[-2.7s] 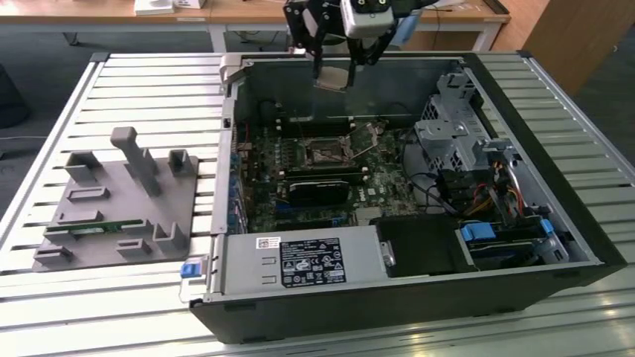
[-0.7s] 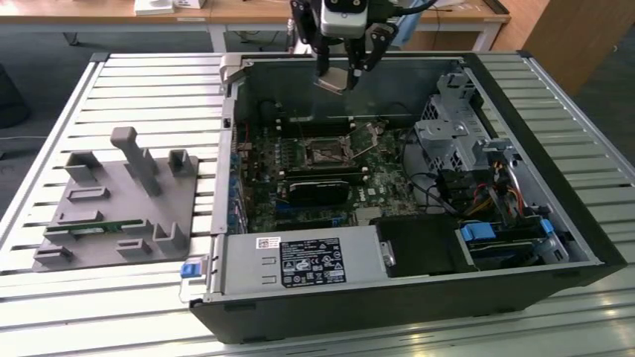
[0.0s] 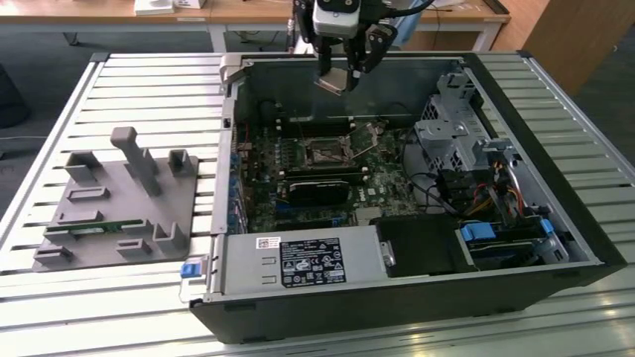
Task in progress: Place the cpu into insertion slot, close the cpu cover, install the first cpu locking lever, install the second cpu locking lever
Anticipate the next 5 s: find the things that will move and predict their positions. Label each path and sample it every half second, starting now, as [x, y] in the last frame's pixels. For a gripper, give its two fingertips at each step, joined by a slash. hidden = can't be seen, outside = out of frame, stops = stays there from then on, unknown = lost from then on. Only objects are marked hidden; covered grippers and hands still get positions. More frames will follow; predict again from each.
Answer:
gripper: [349, 94]/[326, 81] [349, 95]/[327, 81] [349, 96]/[329, 81] [349, 97]/[330, 81] [349, 98]/[332, 82] [348, 99]/[333, 82] [347, 100]/[335, 82] [346, 101]/[336, 83] [346, 103]/[337, 85] stops

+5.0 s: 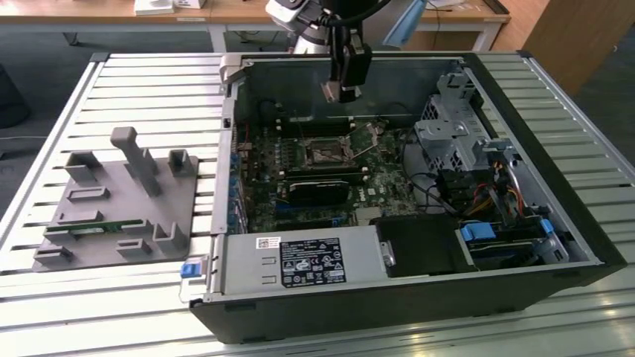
silver CPU chip: [341, 91] [341, 94] [340, 96] [340, 99] [340, 101] [339, 104] [339, 106] [339, 109] [338, 112] [338, 115] [338, 118]
gripper: [345, 107]/[338, 89] [344, 110]/[338, 92] [343, 113]/[338, 95] [343, 116]/[337, 97] [342, 118]/[337, 100] [342, 121]/[337, 102] [341, 123]/[336, 105] [341, 126]/[336, 108] [341, 129]/[336, 110] stops

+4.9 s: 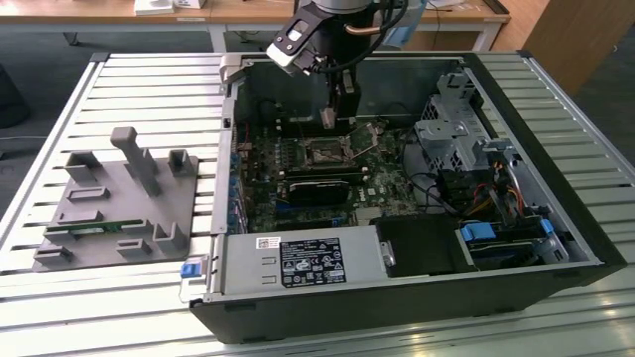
silver CPU chip: [338, 117] [338, 120] [337, 122] [336, 124] [336, 125] [335, 127] [334, 129] [334, 132] [333, 134] stops
gripper: [340, 133]/[335, 115] [340, 135]/[335, 117] [339, 138]/[334, 120] [338, 140]/[334, 122] [337, 141]/[333, 124] [335, 141]/[331, 124] [335, 144]/[331, 127] [334, 148]/[331, 130] [334, 150]/[330, 133] stops

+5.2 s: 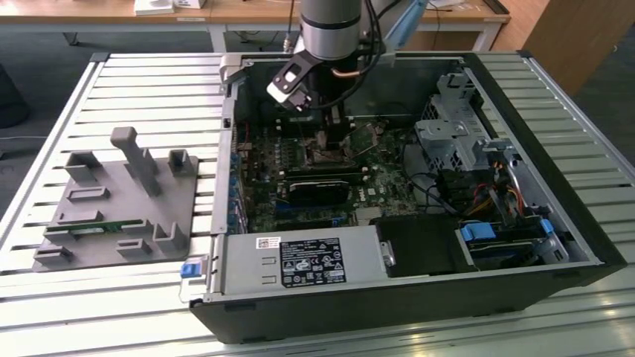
gripper: [331, 154]/[328, 137] [330, 155]/[327, 139] [330, 156]/[326, 140] [329, 158]/[326, 141] [328, 160]/[325, 144] [327, 162]/[324, 145] stops

